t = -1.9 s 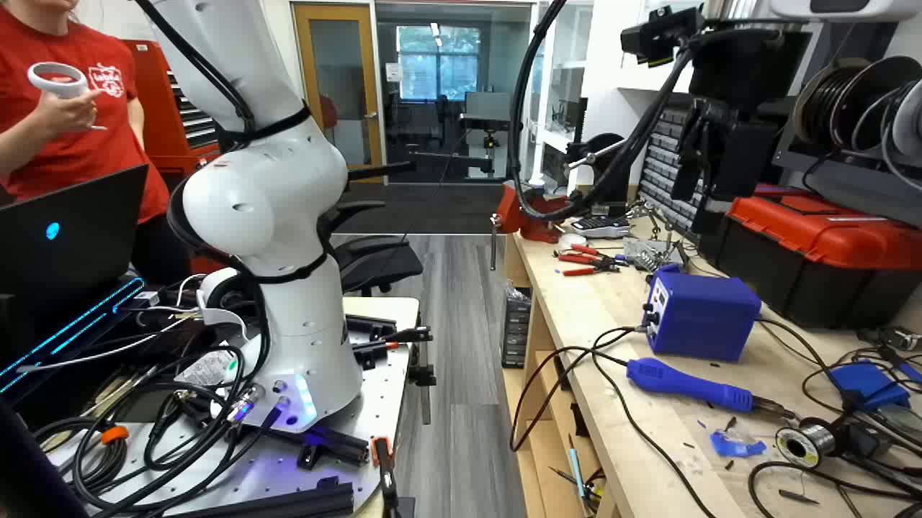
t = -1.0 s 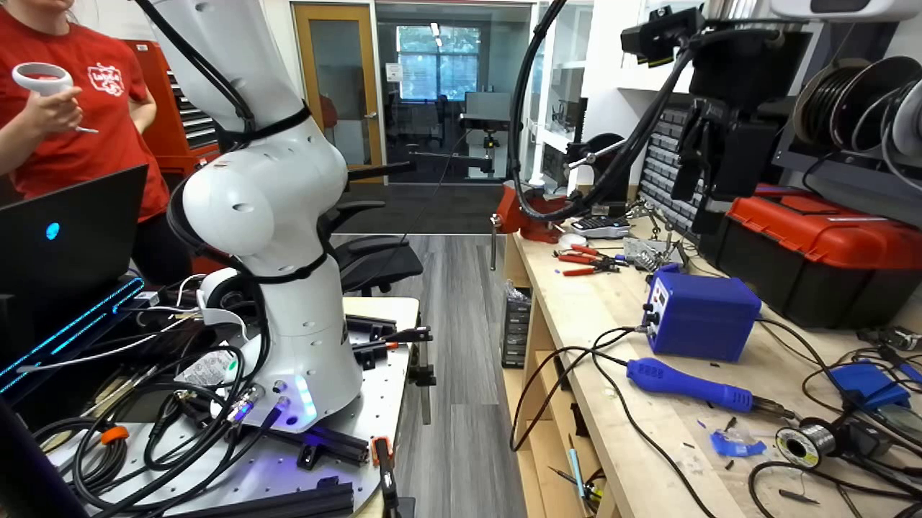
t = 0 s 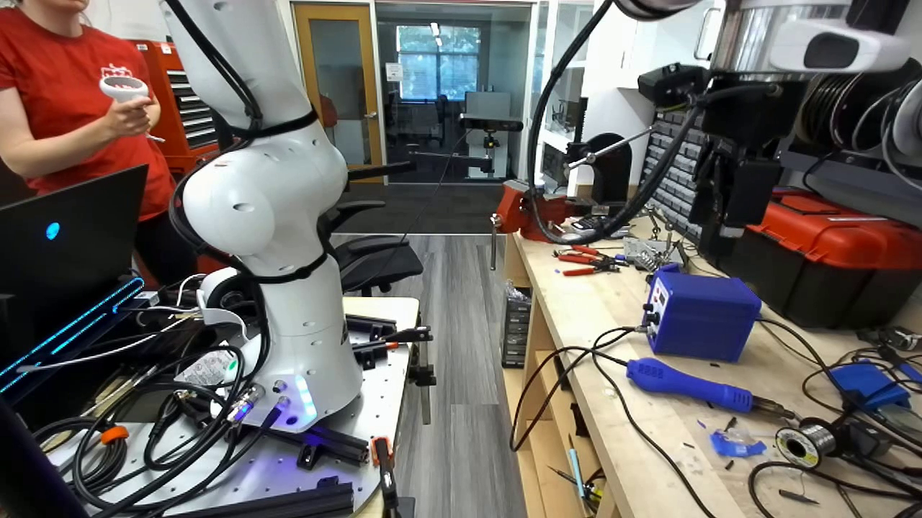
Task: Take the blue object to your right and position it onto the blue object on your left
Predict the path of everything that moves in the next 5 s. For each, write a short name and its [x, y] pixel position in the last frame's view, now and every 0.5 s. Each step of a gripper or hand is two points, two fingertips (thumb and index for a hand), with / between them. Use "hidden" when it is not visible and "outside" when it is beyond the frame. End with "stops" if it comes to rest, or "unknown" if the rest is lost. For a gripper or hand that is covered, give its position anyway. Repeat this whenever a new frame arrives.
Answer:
human hand holding controller: [122, 98]/[151, 101] [121, 94]/[151, 95] [120, 89]/[150, 89] [113, 90]/[141, 90] [128, 101]/[156, 101] [139, 111]/[164, 111] [150, 119]/[175, 119] [154, 130]/[177, 129] [156, 138]/[180, 136] [158, 145]/[182, 144] [151, 137]/[173, 134]
gripper: [719, 255]/[699, 225] [743, 306]/[727, 275] [742, 326]/[728, 295] [742, 326]/[728, 295] [721, 338]/[708, 307] [712, 349]/[699, 317] [705, 362]/[693, 330] [698, 373]/[685, 341] [689, 386]/[678, 353] [684, 400]/[673, 366] [688, 406]/[679, 375]

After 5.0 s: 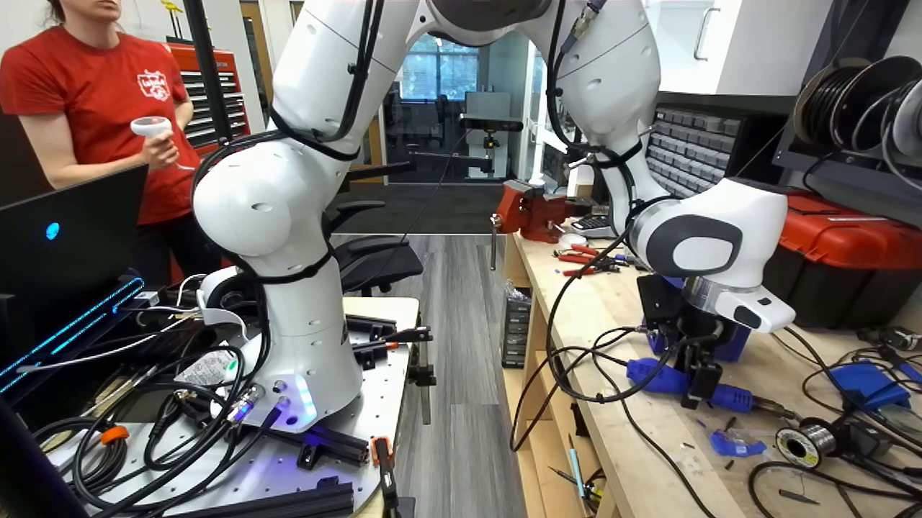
blue hot air gun: [700, 390] [700, 389] [703, 393] [706, 396] [706, 396] [706, 396] [709, 392] [713, 389] [723, 369] [739, 335] [756, 301]
human hand holding controller: [151, 137]/[173, 134] [136, 138]/[158, 135] [140, 138]/[162, 135] [144, 138]/[167, 135] [150, 142]/[174, 141] [150, 142]/[174, 141] [140, 134]/[164, 132] [129, 125]/[153, 122] [124, 106]/[148, 104] [124, 80]/[148, 78] [124, 53]/[148, 52]
gripper: [688, 406]/[679, 375] [700, 394]/[697, 380] [706, 404]/[703, 389] [703, 409]/[695, 377] [698, 406]/[687, 369] [692, 407]/[682, 370] [687, 401]/[682, 382] [690, 400]/[685, 384] [709, 388]/[703, 372] [728, 364]/[720, 348] [747, 319]/[736, 305]

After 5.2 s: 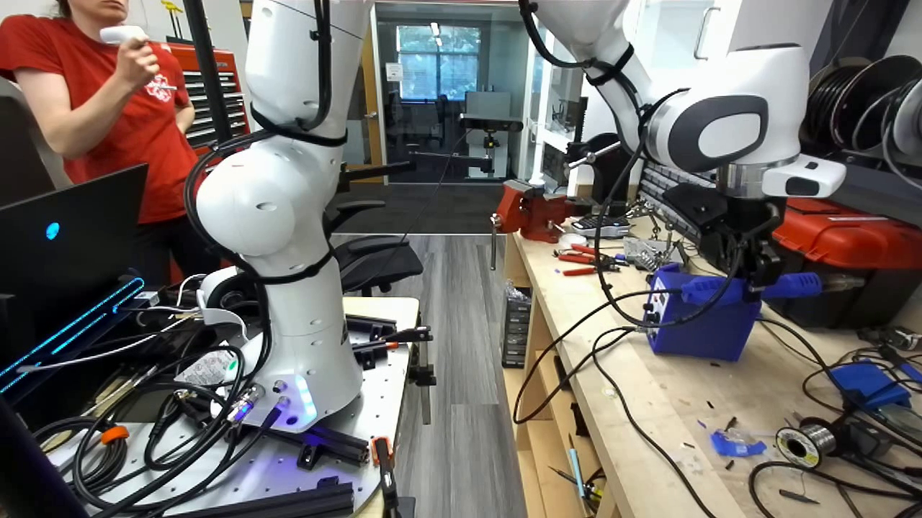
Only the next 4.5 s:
blue hot air gun: [762, 288] [744, 263] [723, 251] [700, 246] [683, 247] [669, 248] [665, 256] [671, 264] [662, 277] [660, 279]
human hand holding controller: [124, 42]/[148, 42] [138, 38]/[161, 40] [145, 41]/[168, 42] [150, 46]/[173, 47] [155, 50]/[178, 53] [164, 56]/[186, 58] [171, 63]/[192, 65] [172, 68]/[193, 70] [170, 68]/[191, 68] [166, 42]/[187, 43]
gripper: [751, 301]/[739, 289] [739, 272]/[726, 262] [713, 258]/[700, 249] [694, 255]/[682, 246] [677, 257]/[667, 249] [660, 255]/[652, 247] [657, 265]/[650, 256] [666, 274]/[660, 264] [667, 275]/[658, 259] [669, 270]/[657, 247]

